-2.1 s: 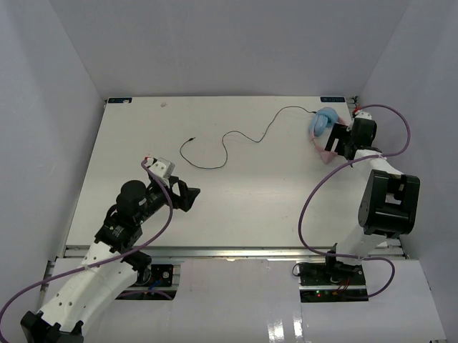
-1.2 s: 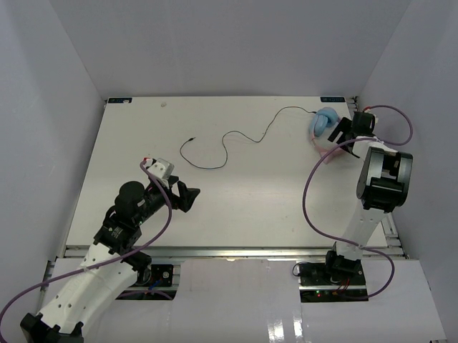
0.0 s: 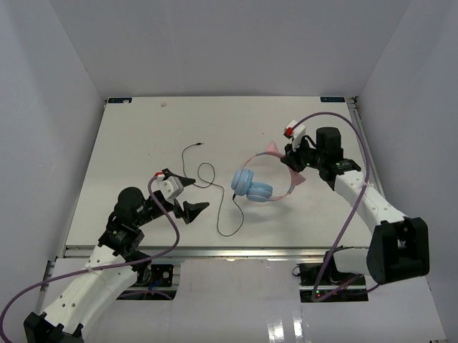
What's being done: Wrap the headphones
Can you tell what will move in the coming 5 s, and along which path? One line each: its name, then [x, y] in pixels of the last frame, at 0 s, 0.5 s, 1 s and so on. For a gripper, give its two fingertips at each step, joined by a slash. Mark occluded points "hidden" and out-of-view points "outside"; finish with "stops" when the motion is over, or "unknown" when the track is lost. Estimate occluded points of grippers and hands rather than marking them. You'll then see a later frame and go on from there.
pink and blue cat-ear headphones: [266, 175] [270, 149] [272, 133] [276, 130] [276, 127] [277, 124] [274, 131] [277, 128] [279, 116] [272, 130] [266, 160]
thin black headphone cable: [213, 189] [211, 179] [210, 171] [211, 170] [212, 172] [211, 170] [211, 173] [212, 169] [214, 162] [213, 168] [211, 182]
robot's left gripper: [196, 181]/[209, 202] [229, 209]/[232, 233] [227, 189]/[237, 208] [222, 192]/[232, 217] [232, 195]/[238, 208] [214, 181]/[229, 197] [230, 168]/[239, 177] [231, 188]/[231, 188] [231, 198]/[231, 198] [241, 200]/[241, 200] [227, 194]/[227, 194]
robot's right gripper: [282, 159]/[283, 157] [289, 132]/[291, 131] [295, 111]/[297, 110] [297, 113]/[299, 112] [297, 112]/[299, 110] [304, 104]/[306, 102] [296, 114]/[297, 113] [302, 109]/[303, 108] [307, 113]/[309, 113] [312, 115]/[315, 115] [288, 139]/[290, 138]

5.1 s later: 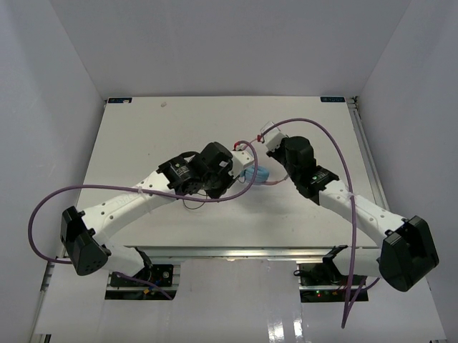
pink and blue cat-ear headphones: [265, 164] [261, 177] [259, 184] [266, 163] [274, 141] [268, 119] [269, 151] [268, 177] [265, 180] [267, 154] [270, 139]
thin black headphone cable: [211, 184] [215, 190] [220, 193] [233, 176] [246, 158] [250, 149] [251, 171] [253, 184] [257, 181] [263, 157] [267, 144]
robot's left gripper: [224, 191]/[224, 191] [216, 178]/[216, 178] [229, 175]/[229, 175] [235, 181]/[241, 191] [239, 190]/[239, 190] [262, 189]/[262, 189] [253, 186]/[253, 186] [233, 178]/[233, 178] [224, 176]/[231, 185] [236, 187]/[243, 196] [238, 173]/[247, 181]
robot's right gripper: [282, 143]/[284, 142] [268, 165]/[269, 163] [262, 164]/[262, 162] [263, 152]/[263, 150] [278, 125]/[278, 124] [297, 106]/[299, 106] [296, 148]/[298, 147] [272, 167]/[273, 165] [269, 159]/[270, 158] [271, 139]/[272, 138] [275, 130]/[275, 129]

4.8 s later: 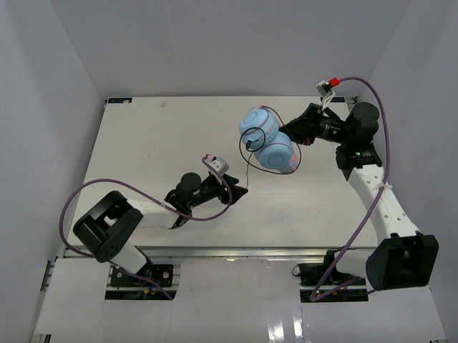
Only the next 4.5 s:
pink and blue cat-ear headphones: [270, 140] [272, 138] [267, 118] [273, 137] [270, 162] [265, 179] [258, 192] [258, 186] [258, 179] [258, 174]
thin black headphone cable: [266, 146] [268, 142] [260, 129] [268, 144] [266, 169] [260, 185] [254, 198] [254, 191] [254, 182] [253, 176]
robot's left gripper: [239, 180]/[248, 189] [248, 168]/[256, 175] [253, 185]/[253, 185] [266, 198]/[266, 198] [257, 181]/[257, 181] [231, 171]/[231, 171] [221, 165]/[229, 179] [189, 154]/[208, 172] [171, 179]/[193, 194] [171, 181]/[193, 195]
robot's right gripper: [274, 131]/[274, 131] [275, 129]/[275, 128] [285, 113]/[286, 113] [298, 132]/[300, 132] [287, 147]/[289, 146] [272, 165]/[273, 163] [267, 171]/[268, 169] [275, 163]/[277, 162] [272, 161]/[285, 155] [286, 152]/[306, 146]

